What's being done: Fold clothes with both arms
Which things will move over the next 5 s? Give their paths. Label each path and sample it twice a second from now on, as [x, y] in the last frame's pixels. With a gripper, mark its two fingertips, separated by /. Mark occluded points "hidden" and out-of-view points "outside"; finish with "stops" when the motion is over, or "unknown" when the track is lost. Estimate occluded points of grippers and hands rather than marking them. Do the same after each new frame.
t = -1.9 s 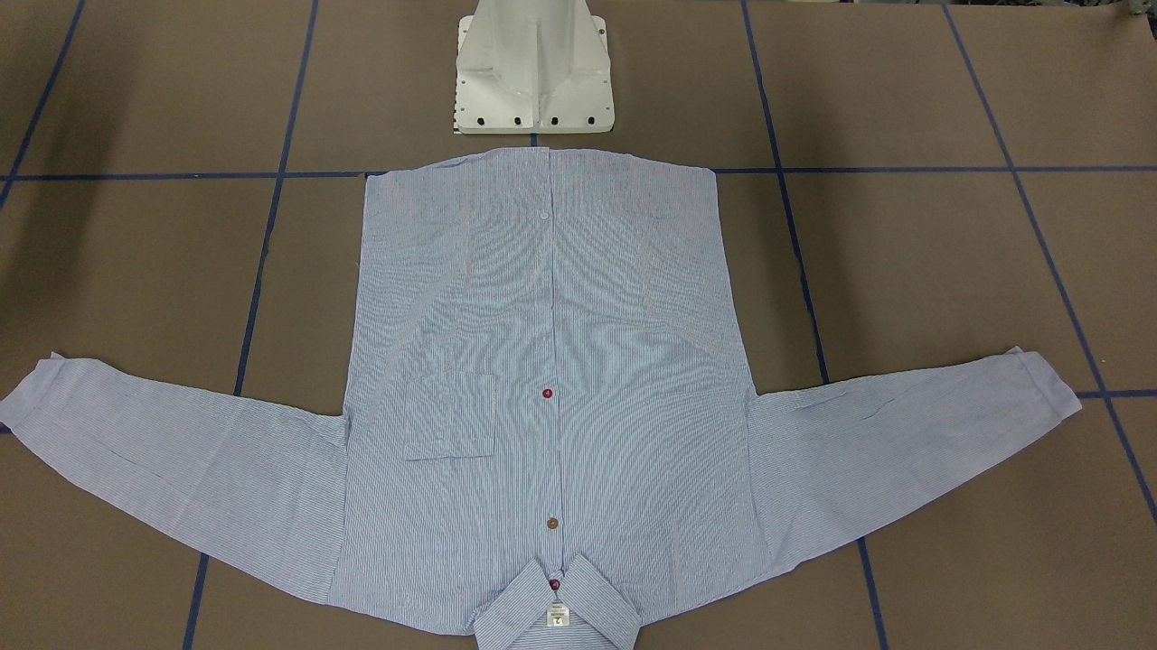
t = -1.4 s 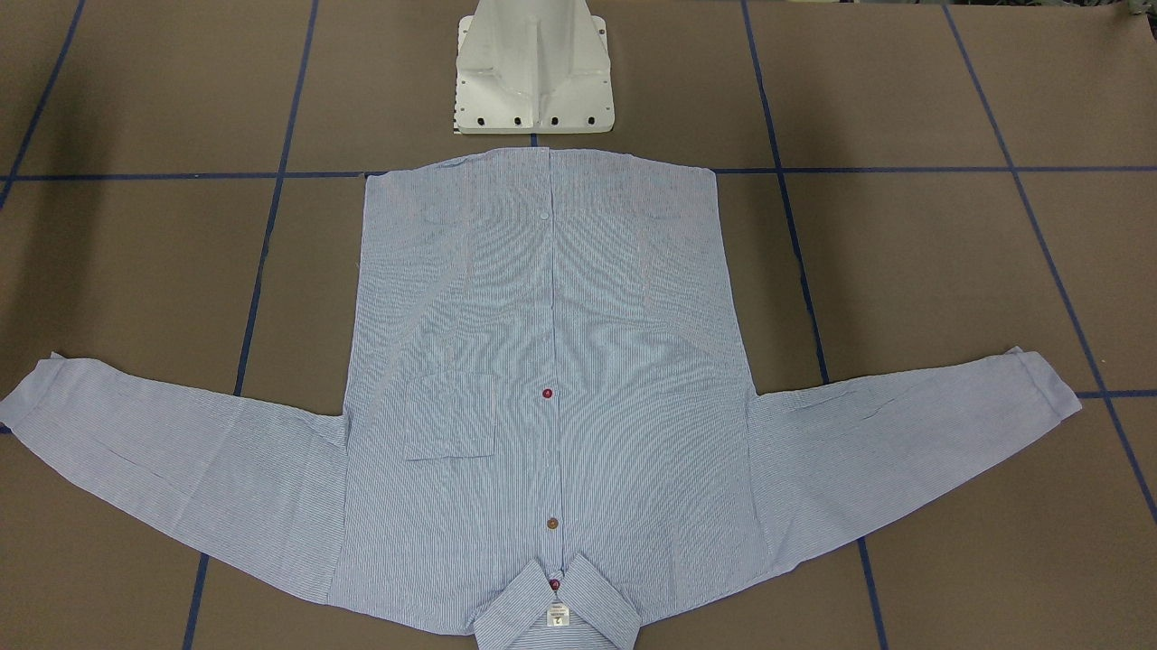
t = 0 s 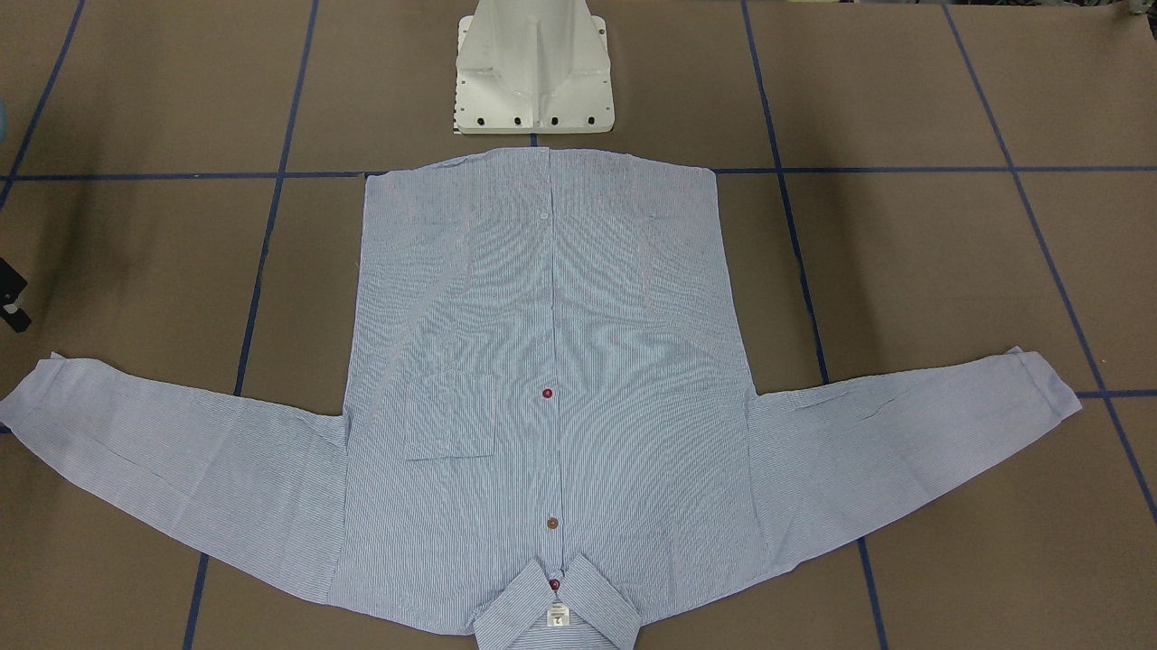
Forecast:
light blue striped shirt: [548, 408] [548, 408] [548, 408] [548, 408] [548, 408] [548, 408] [549, 408] [560, 408] [583, 408] [598, 406] [613, 405]
robot's right gripper: [23, 329]/outside [38, 351]/outside [58, 358]/[9, 361] [62, 362]/[21, 365] [68, 365]/[30, 367] [57, 370]/[36, 371] [55, 372]/[55, 372] [132, 389]/[132, 389] [400, 429]/[399, 429] [582, 403]/[582, 403] [646, 376]/[646, 376]

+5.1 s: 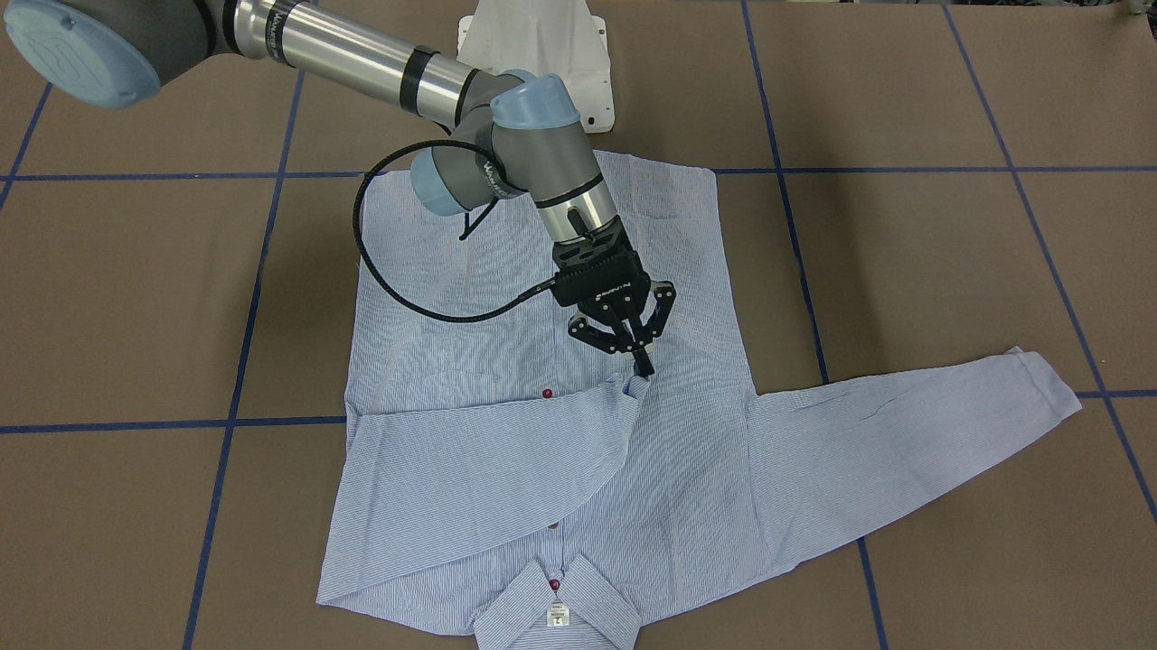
robot's left gripper: outside outside outside outside outside outside/[1101, 329] [1066, 365]/[1020, 355] [1052, 366]/[1015, 359] [1049, 367]/[1020, 363] [1023, 362]/[1022, 362] [967, 365]/[967, 365]
robot's right gripper: [650, 372]/[650, 372] [663, 365]/[657, 367] [682, 352]/[625, 358] [605, 374]/[528, 379] [379, 360]/[285, 381] [153, 351]/[53, 383] [74, 340]/outside [71, 340]/outside stops

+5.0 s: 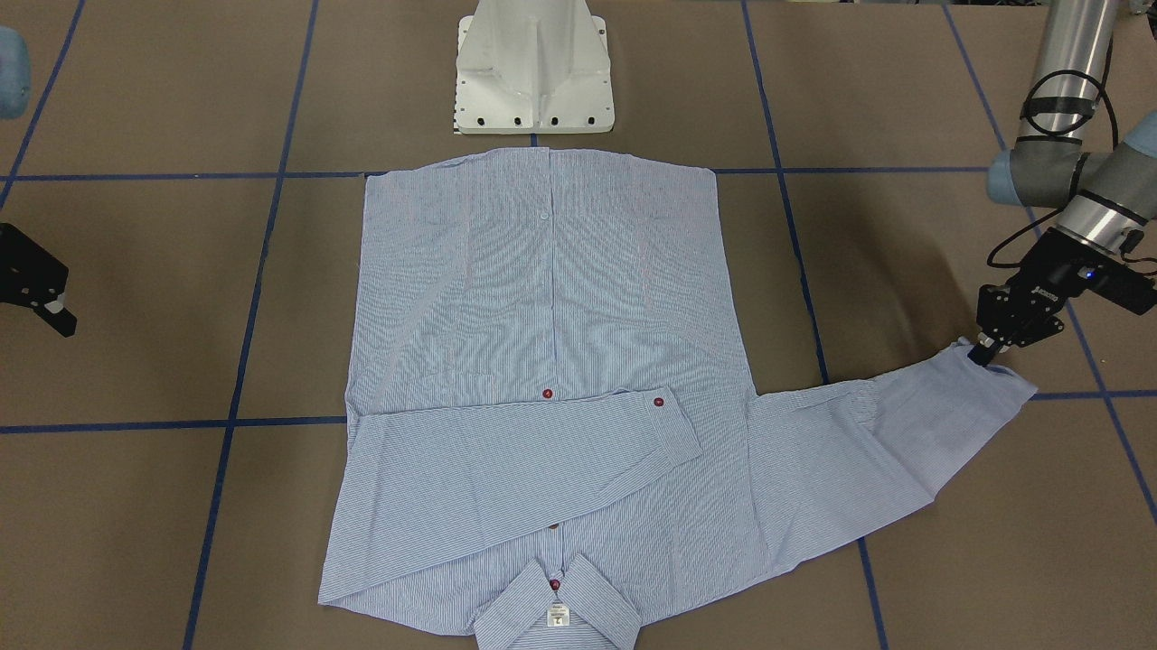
light blue striped shirt: [613, 404] [594, 404] [575, 404] [563, 404] [558, 403] stops
robot's left gripper: [972, 363]/[972, 363] [881, 376]/[880, 376] [713, 379]/[712, 379] [585, 366]/[584, 366] [501, 342]/[500, 342] [471, 345]/[470, 345] [483, 339]/[451, 335] [581, 264]/[512, 245] [660, 225]/[595, 206] [720, 187]/[661, 175] [721, 166]/[667, 162]
robot's right gripper: [70, 331]/outside [70, 326]/outside [69, 322]/outside [68, 323]/outside [67, 323]/outside [66, 323]/outside [72, 320]/outside [221, 273]/[133, 296] [377, 190]/[307, 202] [400, 142]/[336, 150] [402, 138]/[340, 146]

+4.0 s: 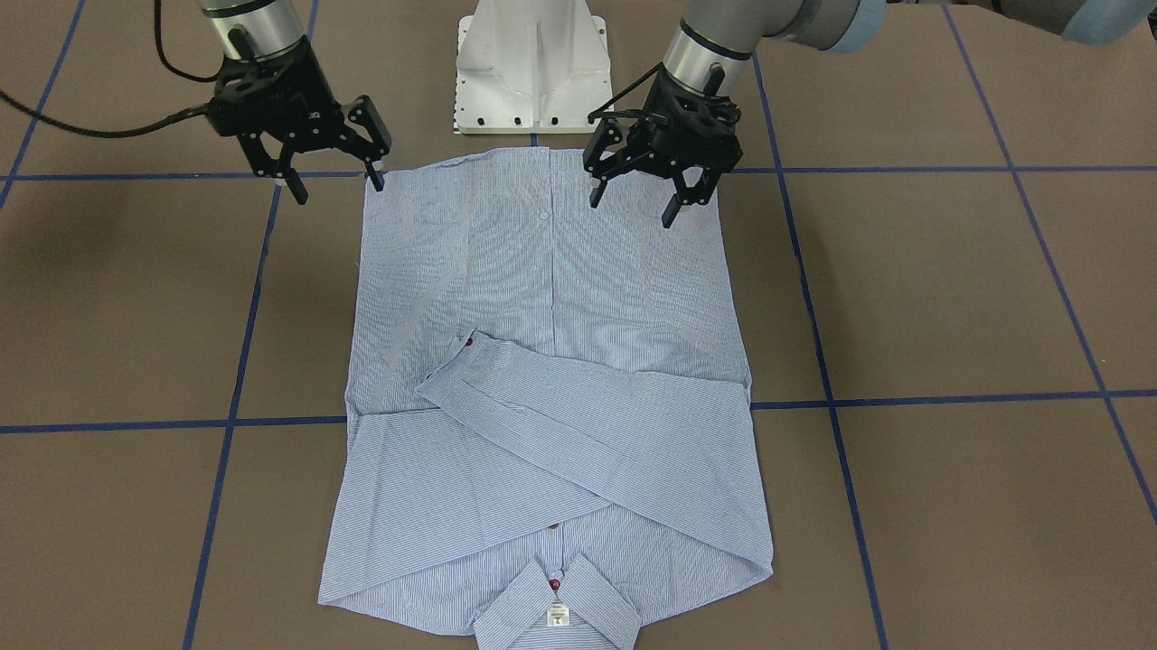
robot's left gripper: [660, 225]/[595, 206] [720, 187]/[661, 175] [721, 166]/[667, 162] [726, 175]/[676, 175] [723, 183]/[685, 184] [722, 184]/[687, 185] [721, 184]/[688, 186] [717, 184]/[689, 185] [704, 184]/[701, 184] stops
robot's right gripper: [377, 190]/[307, 202] [400, 142]/[336, 150] [402, 138]/[340, 146] [404, 137]/[341, 145] [404, 136]/[341, 144] [404, 136]/[342, 144] [405, 137]/[342, 144] [404, 137]/[342, 145] [402, 138]/[340, 146] [402, 142]/[342, 146] [406, 159]/[357, 163]

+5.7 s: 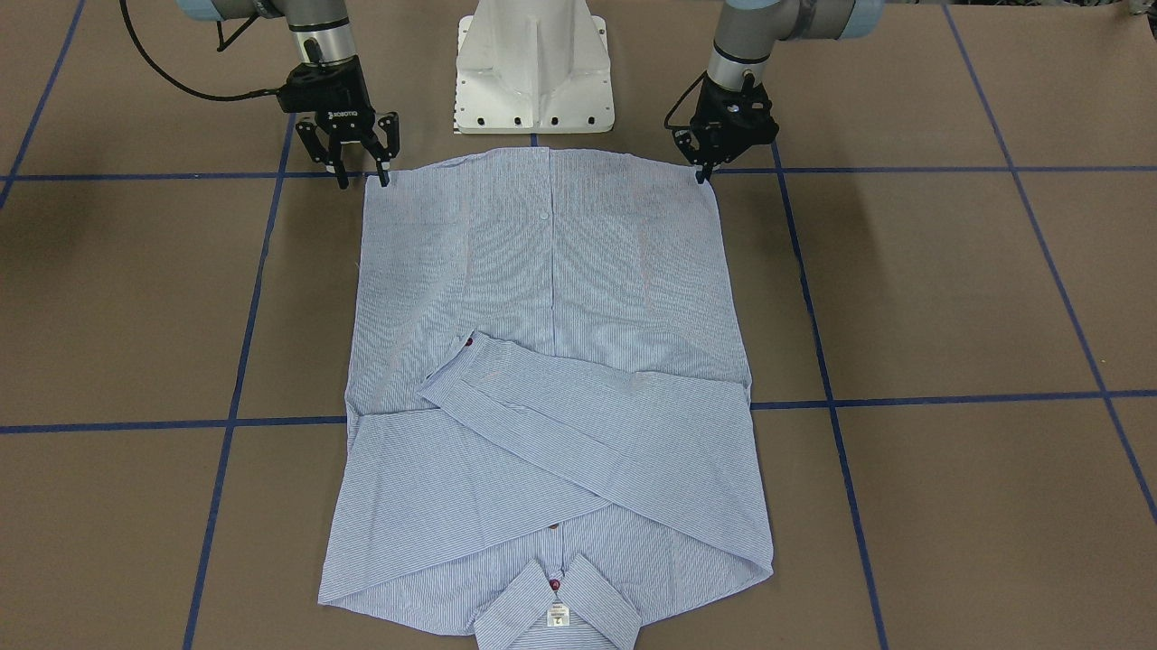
light blue striped shirt: [550, 401] [550, 401] [550, 401] [550, 401] [550, 401] [549, 385] [549, 333] [548, 281] [553, 307] [560, 359] [563, 381]
robot's left gripper: [701, 183]/[700, 183] [701, 183]/[700, 183] [701, 183]/[700, 183] [700, 182]/[699, 182] [698, 181]/[697, 181] [692, 168]/[690, 168] [692, 85]/[690, 85] [722, 38]/[720, 37] [731, 155]/[730, 155] [754, 259]/[753, 259] [754, 384]/[752, 384]
robot's right gripper: [384, 188]/[347, 190] [382, 193]/[350, 195] [384, 191]/[356, 192] [383, 191]/[361, 193] [378, 190]/[373, 190] [376, 179]/[374, 179] [347, 104]/[345, 104] [326, 73]/[324, 73] [352, 188]/[350, 188] [353, 325]/[351, 325] [364, 444]/[363, 444]

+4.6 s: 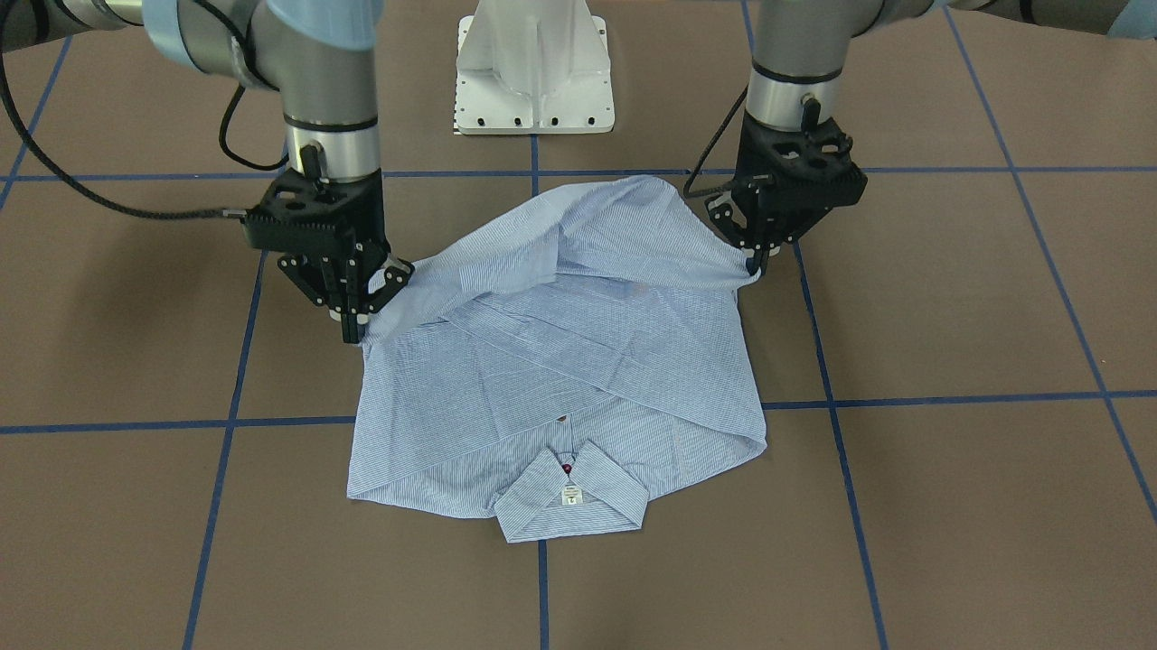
light blue striped shirt: [560, 365] [563, 383] [565, 401] [568, 410] [569, 415] [569, 415] [569, 415] [571, 416] [586, 422] [602, 428] [627, 452]
robot's left gripper: [755, 272]/[753, 272] [756, 395]/[754, 395] [786, 452]/[784, 452] [807, 465]/[806, 465] [815, 444]/[774, 440] [817, 376]/[748, 363] [794, 321]/[736, 307] [759, 306]/[717, 296] [730, 299]/[729, 299] [764, 315]/[763, 315] [856, 435]/[855, 435]
robot's right gripper: [356, 340]/[354, 340] [362, 451]/[361, 451] [343, 481]/[341, 481] [324, 490]/[323, 489] [368, 478]/[317, 476] [381, 451]/[301, 451] [377, 437]/[298, 438] [378, 436]/[298, 437] [379, 435]/[300, 437] [392, 426]/[314, 429] [406, 413]/[329, 417]

